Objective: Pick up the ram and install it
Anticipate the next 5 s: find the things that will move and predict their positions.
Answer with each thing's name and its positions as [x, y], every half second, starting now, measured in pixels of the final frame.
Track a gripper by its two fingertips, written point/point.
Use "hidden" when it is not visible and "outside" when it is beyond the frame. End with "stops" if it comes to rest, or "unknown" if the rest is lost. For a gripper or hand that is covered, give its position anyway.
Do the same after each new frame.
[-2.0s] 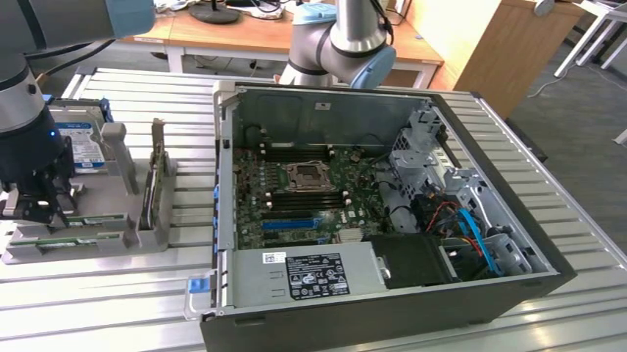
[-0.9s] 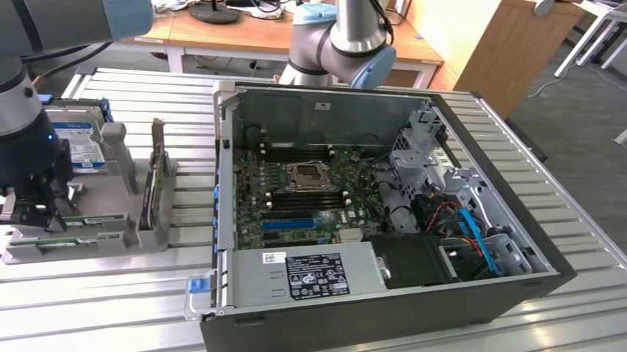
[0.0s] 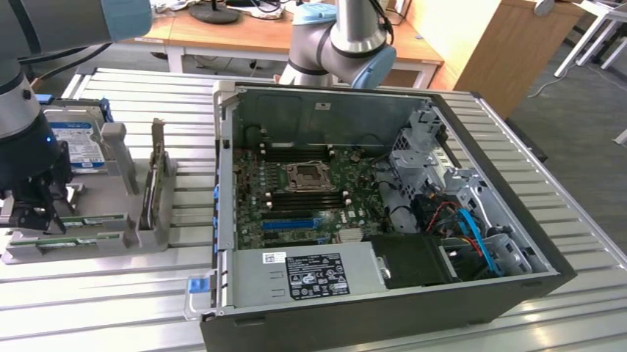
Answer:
black robot gripper: [50, 231]/[57, 217] [51, 232]/[57, 218] [51, 233]/[58, 219] [53, 234]/[59, 221] [54, 236]/[61, 222] [55, 238]/[62, 224] [56, 239]/[62, 225] stops

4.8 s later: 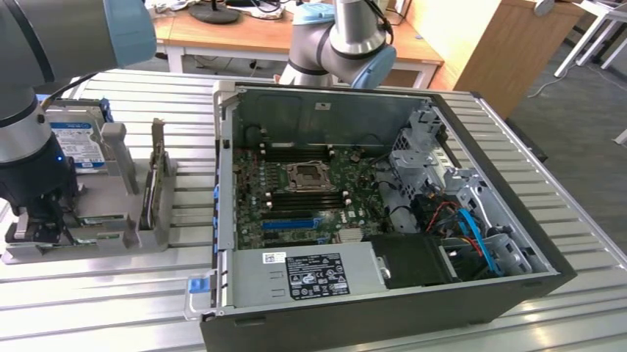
black robot gripper: [58, 242]/[65, 229] [59, 242]/[66, 229] [60, 243]/[67, 229] [62, 243]/[69, 229] [64, 244]/[71, 230] [66, 244]/[72, 230] stops

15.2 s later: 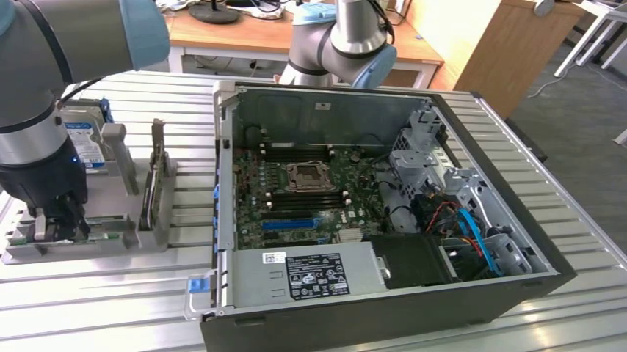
green RAM stick: [64, 239] [58, 229] [53, 222] [50, 217] [48, 213] [46, 208] [43, 205] stops
black robot gripper: [70, 238]/[71, 234] [65, 228]/[66, 224] [61, 220]/[62, 216] [58, 215]/[59, 211] [57, 211]/[58, 207] [54, 206]/[55, 202] [52, 203]/[53, 199] stops

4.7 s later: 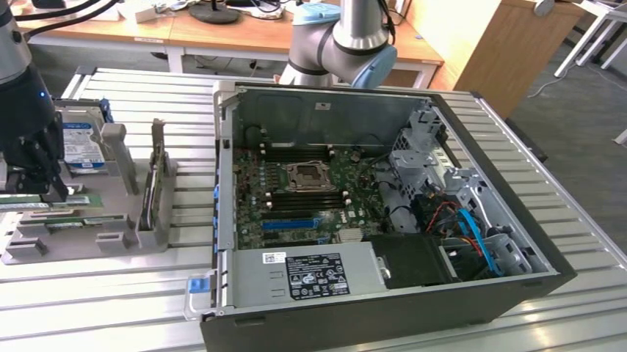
green RAM stick: [41, 201] [41, 200] [40, 199] [38, 196] [37, 193] [35, 190] [32, 187] [31, 185] [30, 184] stops
black robot gripper: [51, 199]/[52, 196] [50, 198]/[51, 194] [48, 197]/[49, 193] [47, 194]/[48, 190] [45, 191]/[46, 187] [43, 187]/[44, 184] [41, 185]/[42, 181] [40, 182]/[41, 179] [39, 181]/[40, 177] stops

